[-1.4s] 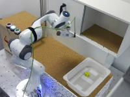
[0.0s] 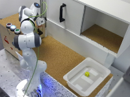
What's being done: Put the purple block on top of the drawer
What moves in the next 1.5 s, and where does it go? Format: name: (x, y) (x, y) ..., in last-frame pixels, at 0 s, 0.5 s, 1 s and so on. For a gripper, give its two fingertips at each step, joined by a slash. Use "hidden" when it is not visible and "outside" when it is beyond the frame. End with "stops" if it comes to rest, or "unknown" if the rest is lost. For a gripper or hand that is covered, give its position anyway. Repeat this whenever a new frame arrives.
gripper: (30, 21)/(27, 22) (27, 21)/(25, 22) (29, 20)/(24, 22) (28, 18)/(22, 20)

